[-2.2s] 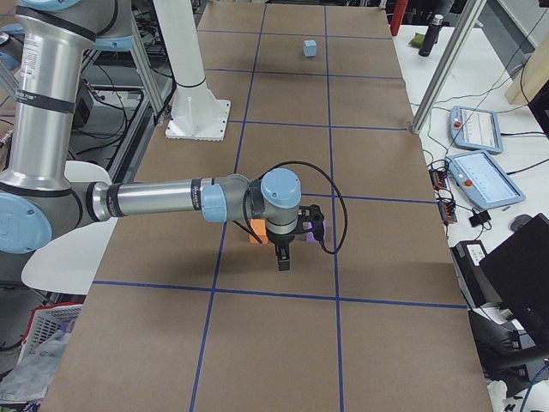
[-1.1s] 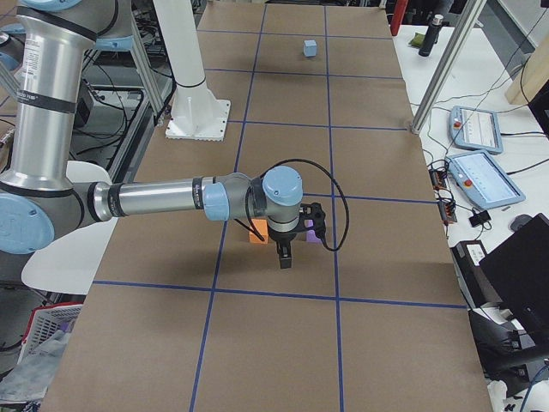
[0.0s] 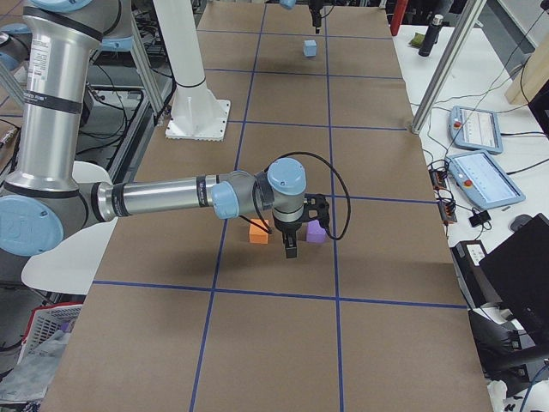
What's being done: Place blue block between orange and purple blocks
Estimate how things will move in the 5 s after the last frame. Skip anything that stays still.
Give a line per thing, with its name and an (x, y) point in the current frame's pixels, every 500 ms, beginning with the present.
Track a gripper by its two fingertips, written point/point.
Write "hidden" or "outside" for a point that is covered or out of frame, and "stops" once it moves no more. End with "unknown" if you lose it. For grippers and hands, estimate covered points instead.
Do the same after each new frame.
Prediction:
light blue block: (310, 48) (311, 49) (312, 50) (313, 52) (321, 58) (310, 79) (298, 101) (292, 113) (291, 116) hidden hidden
robot's left gripper: (312, 32)/(314, 39) (308, 41)/(311, 48) (305, 47)/(307, 54) (308, 52)/(309, 57) (316, 59)/(316, 64) (307, 86)/(306, 92) (290, 109)/(289, 116) (287, 114)/(286, 122) (293, 101)/(291, 112) (310, 59)/(306, 69) (323, 15)/(316, 23)
robot's right gripper: (287, 226)/(290, 253) (286, 226)/(290, 253) (286, 226)/(290, 253) (286, 227)/(290, 254) (285, 227)/(289, 254) (284, 228)/(288, 255) (284, 227)/(288, 254) (284, 227)/(288, 254) (287, 222)/(291, 249) (301, 186)/(304, 210) (306, 143)/(307, 164)

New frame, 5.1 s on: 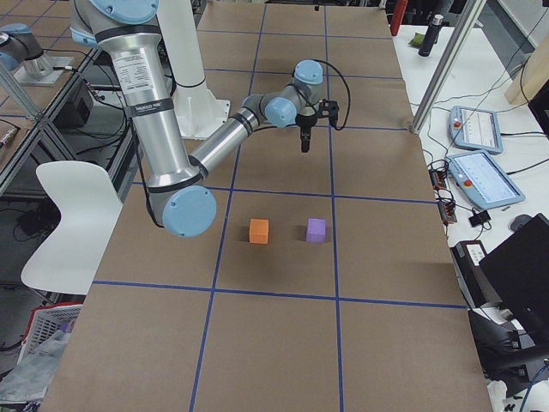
light blue block: hidden hidden hidden (291, 117) (291, 117) (292, 119) (298, 132) (305, 145) (309, 161) (300, 195) (292, 228)
robot's left gripper: (322, 5)/(315, 13) outside outside stops
robot's right gripper: (305, 133)/(305, 152) (298, 107)/(298, 121) (300, 104)/(300, 117) (298, 108)/(298, 120) (292, 108)/(292, 120) (288, 113)/(288, 123) (296, 117)/(296, 125) (305, 122)/(306, 130) (306, 158)/(307, 168) (294, 200)/(294, 212) (289, 224)/(289, 236)

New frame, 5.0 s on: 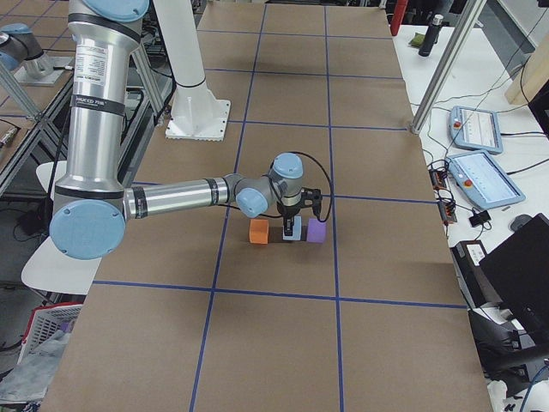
robot's right gripper: (289, 224)/(289, 236) (287, 224)/(287, 236) (286, 219)/(286, 234) (286, 212)/(287, 235) (289, 241)/(294, 268) (284, 250)/(288, 280) (282, 252)/(285, 282) (282, 252)/(285, 283) (282, 252)/(285, 283) stops

